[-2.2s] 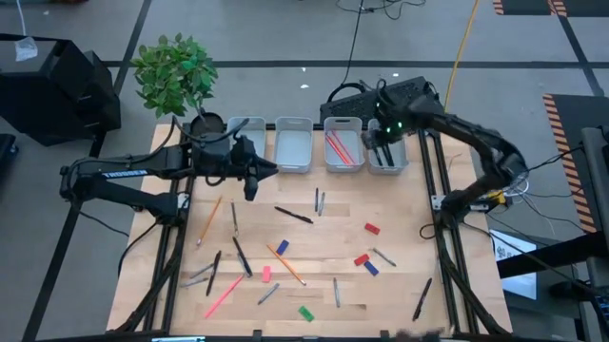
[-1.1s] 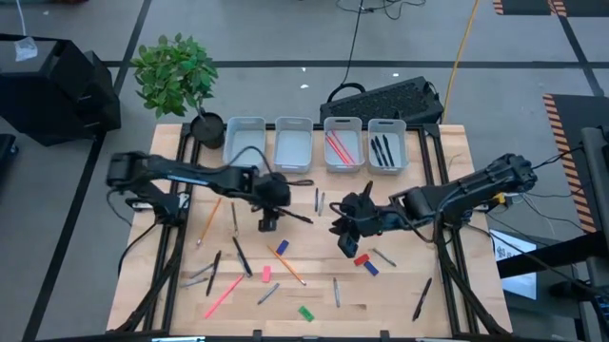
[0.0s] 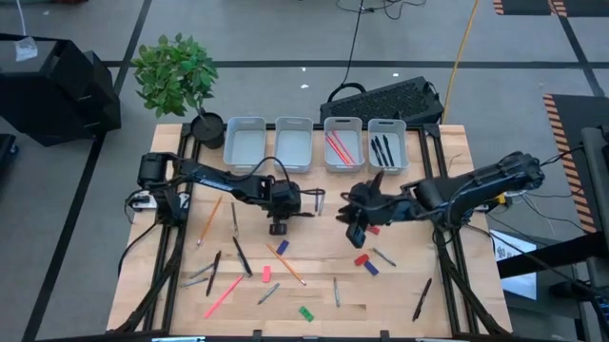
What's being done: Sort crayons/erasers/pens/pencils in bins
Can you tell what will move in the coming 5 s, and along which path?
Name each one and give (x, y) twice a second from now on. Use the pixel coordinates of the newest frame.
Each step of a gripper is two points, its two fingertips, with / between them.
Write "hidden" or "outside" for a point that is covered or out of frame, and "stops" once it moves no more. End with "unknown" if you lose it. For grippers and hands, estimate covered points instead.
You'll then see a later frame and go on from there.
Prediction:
black pen: (294, 214) (307, 183) (320, 153) (329, 135) (336, 125) (365, 113) (380, 129) (383, 144) hidden hidden (388, 144)
robot's left gripper: (288, 213)/(288, 214) (299, 191)/(299, 193) (316, 145)/(317, 147) (337, 128)/(338, 131) (337, 121)/(339, 125) (275, 121)/(285, 137) (233, 115)/(244, 126) (230, 119)/(240, 129) (231, 131)/(240, 141) (239, 154)/(246, 166) (242, 183)/(247, 196)
robot's right gripper: (336, 218)/(339, 212) (347, 205)/(352, 198) (338, 158)/(343, 151) (337, 133)/(343, 124) (343, 119)/(344, 118) (362, 108)/(364, 107) (381, 127)/(382, 127) (381, 144)/(382, 144) (374, 140)/(381, 137) (374, 223)/(379, 219) (410, 307)/(409, 296)

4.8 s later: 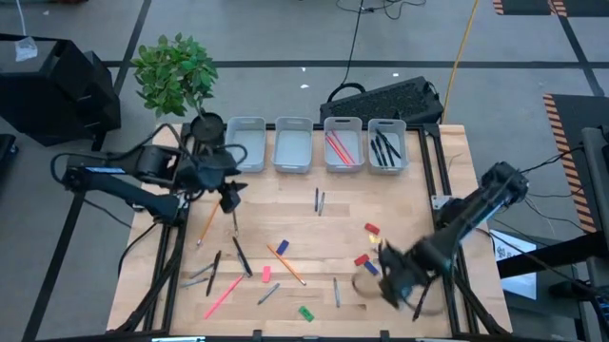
black pen: (422, 299) (422, 299) (414, 293) (396, 278) (377, 203) (378, 151) (384, 148) stops
robot's left gripper: (242, 173)/(248, 184) (241, 197)/(244, 211) (243, 200)/(247, 213) (243, 194)/(248, 206) (242, 186)/(248, 198) (243, 169)/(251, 179) (255, 156)/(264, 166) (251, 186)/(260, 194) (238, 223)/(237, 236) (238, 234)/(229, 243) (243, 243)/(234, 250)
robot's right gripper: (400, 286)/(405, 279) (423, 309)/(416, 301) (427, 298)/(421, 292) (415, 292)/(414, 291) (368, 222)/(368, 220) (377, 147)/(378, 146) (385, 145)/(386, 144) (375, 138)/(381, 134) (358, 135)/(362, 131) (346, 177)/(349, 172) (346, 179)/(349, 173)

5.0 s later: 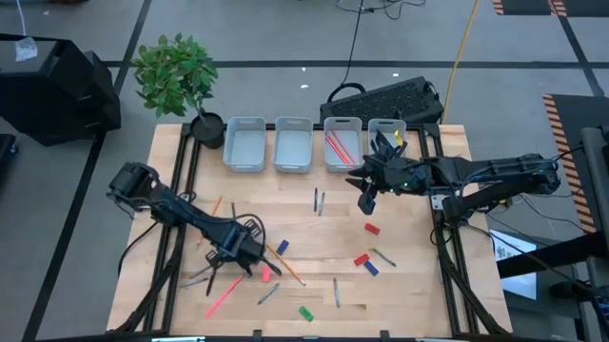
black pen: (242, 256) (244, 256) (260, 238) (283, 209) (313, 171) (324, 165) (329, 163) (350, 157) (372, 152) (385, 149) (386, 149)
robot's left gripper: (243, 243)/(234, 250) (239, 247)/(238, 248) (244, 244)/(243, 245) (288, 200)/(287, 202) (314, 175)/(314, 178) (326, 169)/(326, 172) (326, 168)/(326, 172) (290, 142)/(295, 160) (266, 144)/(272, 156) (264, 151)/(271, 163) (243, 190)/(250, 200)
robot's right gripper: (346, 179)/(349, 173) (346, 179)/(348, 174) (345, 180)/(348, 174) (331, 179)/(334, 169) (318, 180)/(319, 166) (319, 170)/(321, 157) (320, 161)/(320, 159) (343, 128)/(344, 127) (380, 131)/(381, 131) (381, 149)/(384, 148) (372, 142)/(379, 139)

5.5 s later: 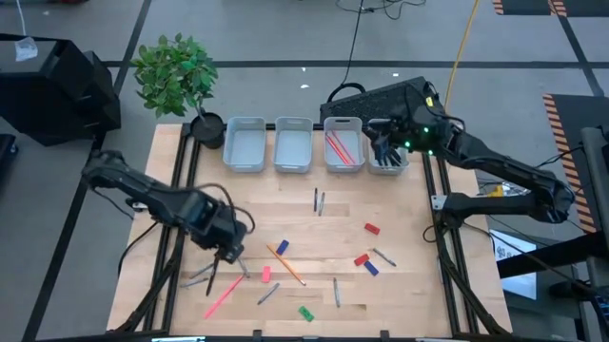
black pen: (213, 273) (213, 273) (213, 273) (217, 272) (220, 272) (224, 272) (255, 229) (286, 185) (313, 179) (321, 184) (325, 188)
robot's left gripper: (212, 248)/(224, 256) (208, 260)/(221, 265) (209, 261)/(221, 267) (218, 272)/(230, 277) (221, 272)/(226, 273) (223, 265)/(226, 266) (236, 250)/(238, 250) (287, 181)/(288, 182) (315, 177)/(315, 179) (323, 182)/(323, 185) (328, 189)/(328, 191)
robot's right gripper: (362, 130)/(368, 126) (355, 160)/(356, 152) (359, 165)/(360, 156) (359, 164)/(360, 154) (359, 162)/(361, 153) (359, 159)/(361, 150) (358, 162)/(360, 152) (331, 196)/(331, 183) (326, 194)/(327, 180) (326, 195)/(326, 187) (327, 200)/(327, 194)

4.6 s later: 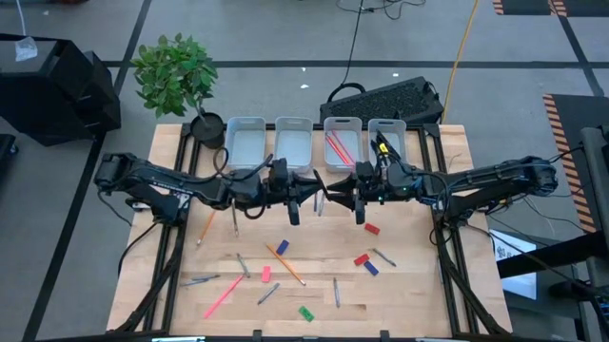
black pen: (322, 185) (325, 189) (325, 188) (348, 172) (379, 149) hidden hidden hidden hidden hidden hidden
orange pencil: (209, 221) (209, 221) (209, 221) (209, 221) (209, 221) (209, 221) (209, 221) (209, 221) (210, 221) (212, 220) (226, 212)
robot's left gripper: (323, 183)/(323, 185) (328, 188)/(328, 190) (328, 188)/(329, 191) (300, 188)/(304, 202) (233, 194)/(243, 203) (204, 217)/(217, 222) (208, 216)/(219, 220) (203, 209)/(211, 212) (207, 209)/(215, 212) (216, 211)/(216, 212) (219, 205)/(220, 206)
robot's right gripper: (326, 195)/(327, 188) (327, 201)/(328, 195) (328, 199)/(328, 197) (345, 177)/(346, 176) (388, 150)/(389, 149) (386, 155)/(387, 154) (373, 144)/(380, 140) (370, 145)/(375, 141) (368, 149)/(372, 145) (354, 148)/(357, 144) (349, 155)/(351, 150)

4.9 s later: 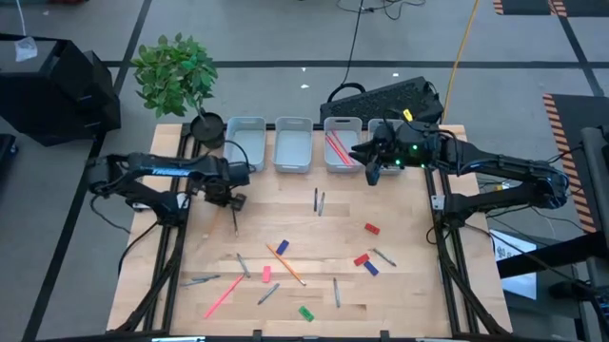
orange pencil: (215, 216) (268, 196) (317, 176) (349, 157) (354, 149) (351, 141) (347, 128) (345, 104) (343, 113) (341, 130) (339, 144)
robot's left gripper: (219, 205)/(220, 206) (268, 184)/(269, 185) (314, 160)/(315, 161) (347, 143)/(348, 143) (355, 141)/(356, 142) (347, 129)/(348, 130) (339, 136)/(342, 141) (267, 144)/(273, 157) (221, 152)/(224, 165) (213, 152)/(217, 164) (223, 154)/(227, 166)
robot's right gripper: (349, 153)/(351, 149) (340, 169)/(342, 163) (340, 197)/(341, 189) (377, 183)/(381, 175) (349, 165)/(355, 156) (346, 158)/(348, 155) (348, 160)/(348, 159) (350, 125)/(351, 125) (348, 143)/(349, 143) (354, 157)/(354, 156) (352, 160)/(353, 159)

